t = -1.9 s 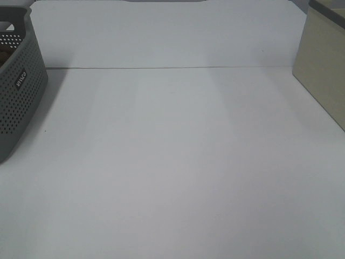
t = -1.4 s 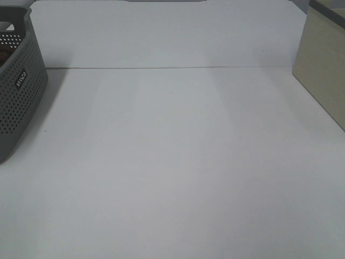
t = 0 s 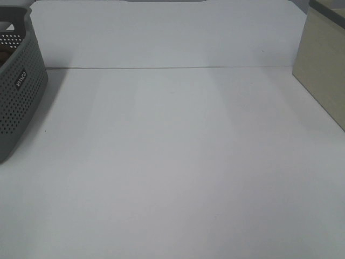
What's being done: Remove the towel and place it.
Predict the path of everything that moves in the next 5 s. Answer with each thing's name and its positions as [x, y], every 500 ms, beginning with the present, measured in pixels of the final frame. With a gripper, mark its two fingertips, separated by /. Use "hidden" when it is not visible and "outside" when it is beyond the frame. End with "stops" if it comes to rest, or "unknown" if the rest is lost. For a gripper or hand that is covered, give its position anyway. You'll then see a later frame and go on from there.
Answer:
brown towel: [3, 57] [3, 57] [3, 57] [3, 57] [3, 57] [3, 57] [3, 57] [3, 57] [3, 56] [7, 49] [43, 53]

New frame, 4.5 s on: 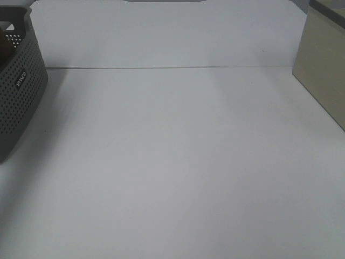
brown towel: [4, 49] [41, 53] [77, 57] [110, 60] [109, 61] [110, 62] [111, 63] [113, 54] [144, 42] [188, 61] [163, 58]
right gripper: outside outside outside [229, 82]/[248, 50] [174, 101]/[193, 66] [146, 106]/[158, 83] [150, 95]/[153, 90] [154, 86]/[156, 82] outside outside outside

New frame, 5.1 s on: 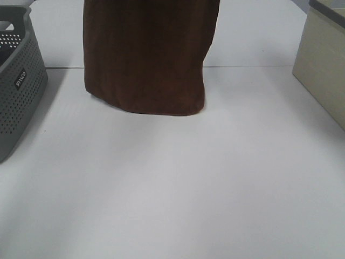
brown towel: [148, 53] [161, 45] [167, 40] [167, 38] [156, 35] [165, 36] [179, 41] [181, 42] [175, 43] [164, 47] [156, 57]

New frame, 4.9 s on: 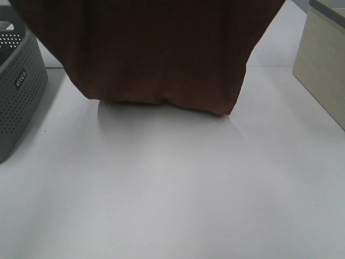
brown towel: [152, 50] [165, 78] [166, 129] [168, 179] [169, 186] stops
left gripper: outside [16, 60]/[19, 53] [28, 158]/[32, 152] [41, 253]/[46, 249] outside outside outside outside [79, 135]/[126, 146] [63, 109]/[105, 107] [77, 107]/[115, 106]
right gripper: outside [322, 23]/[319, 16] outside outside outside outside outside [320, 256]/[278, 256] [327, 124]/[286, 112] [307, 84]/[268, 71] [282, 95]/[246, 87]

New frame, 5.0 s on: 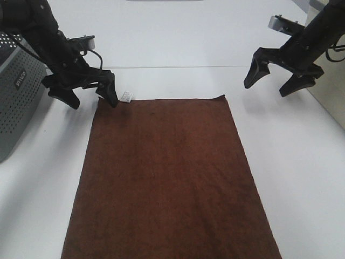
brown towel: [169, 187] [169, 187] [169, 187] [169, 187] [169, 187] [168, 187] [166, 183] [166, 176] [167, 165] stops
left gripper: [77, 107]/[115, 106] [82, 111]/[118, 109] [87, 111]/[123, 107] [100, 112]/[134, 108] [110, 113]/[129, 112] [112, 116]/[117, 115] [112, 105]/[114, 104] [117, 86]/[120, 84] [127, 63]/[129, 60] [131, 56]/[133, 53] [132, 61]/[134, 58]
right gripper: [282, 95]/[246, 87] [257, 106]/[223, 99] [247, 107]/[214, 100] [228, 106]/[194, 102] [223, 107]/[197, 106] [214, 109]/[207, 108] [214, 101]/[211, 100] [210, 81]/[207, 80] [202, 55]/[200, 52] [199, 47]/[197, 44] [198, 53]/[197, 49]

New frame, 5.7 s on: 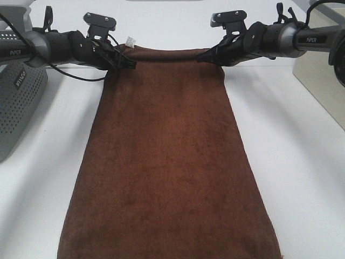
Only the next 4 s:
left gripper: [133, 67]/[135, 64] [133, 68]/[136, 65] [128, 68]/[134, 64] [123, 69]/[133, 63] outside outside outside outside outside
right gripper: [198, 60]/[196, 57] [198, 60]/[196, 56] [203, 63]/[198, 57] [207, 66]/[199, 58] outside outside outside outside outside

